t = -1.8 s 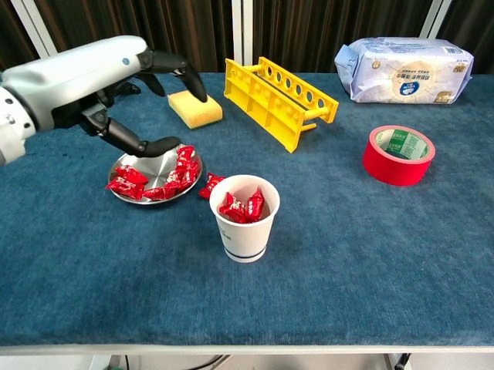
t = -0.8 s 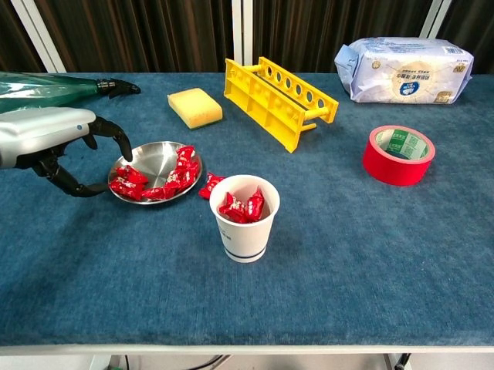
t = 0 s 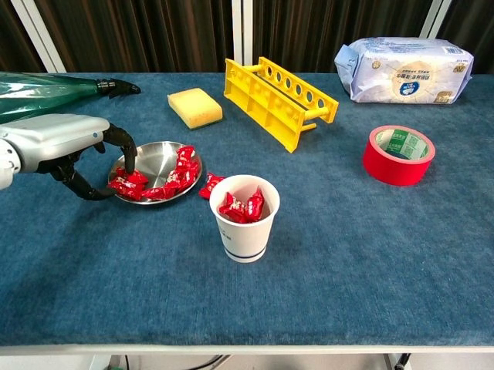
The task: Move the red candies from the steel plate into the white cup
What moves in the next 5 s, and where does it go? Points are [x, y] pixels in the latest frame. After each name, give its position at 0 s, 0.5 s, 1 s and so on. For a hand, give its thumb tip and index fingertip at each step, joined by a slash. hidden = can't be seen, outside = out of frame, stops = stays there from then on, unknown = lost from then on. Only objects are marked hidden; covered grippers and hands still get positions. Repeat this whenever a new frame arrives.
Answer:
red wrapped candy: [126, 188] [126, 188] [128, 187] [139, 170] [190, 146] [246, 174] [244, 205] stops
white and black robot hand: [115, 191]/[130, 171] [116, 193]/[127, 177] [119, 185]/[126, 176] [130, 168]/[134, 159] [178, 143]/[183, 134] [238, 165]/[245, 155] [232, 175]/[250, 158] [156, 153]/[176, 133] [121, 161]/[142, 141] [123, 174]/[143, 156] [126, 175]/[141, 162]

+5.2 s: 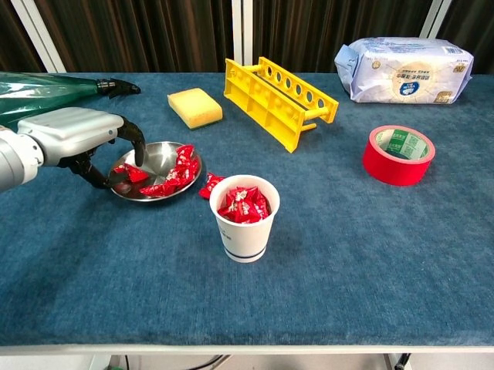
red wrapped candy: [132, 173] [132, 176] [141, 154] [188, 162] [237, 188] [255, 193] [255, 200] stops
white and black robot hand: [126, 175]/[139, 164] [129, 178]/[137, 168] [136, 155]/[143, 146] [179, 161]/[188, 152] [230, 188]/[239, 176] [246, 193]/[258, 178] [227, 174]/[253, 145] [166, 91]/[188, 61] [145, 139]/[165, 117] [174, 161]/[195, 141] [189, 177]/[212, 154]

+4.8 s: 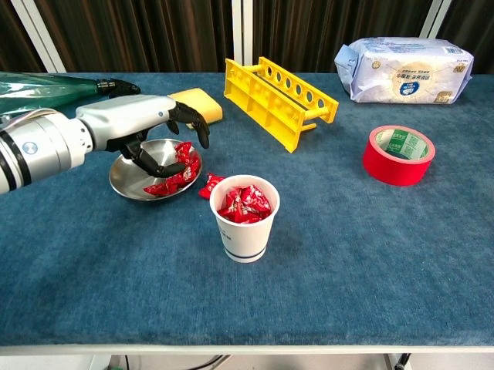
red wrapped candy: [212, 187] [212, 187] [212, 187] [212, 187] [210, 189] [207, 193] [194, 172] [176, 164] [191, 188] [220, 193] [232, 191]
white and black robot hand: [184, 166]/[205, 146] [197, 193]/[223, 165] [197, 196]/[223, 169] [196, 199]/[220, 173] [198, 199]/[217, 177] [199, 200]/[210, 182] [184, 179]/[194, 161] [166, 171]/[176, 151] [183, 196]/[193, 172] [212, 203]/[221, 178] [224, 202]/[233, 177]

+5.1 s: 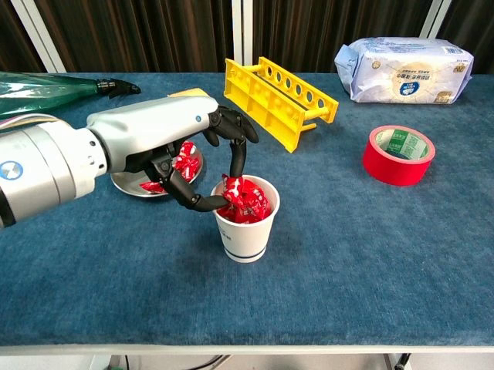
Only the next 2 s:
white and black robot hand: [226, 201]/[235, 177] [225, 201]/[242, 173] [199, 174]/[225, 139] [168, 138]/[193, 101] outside

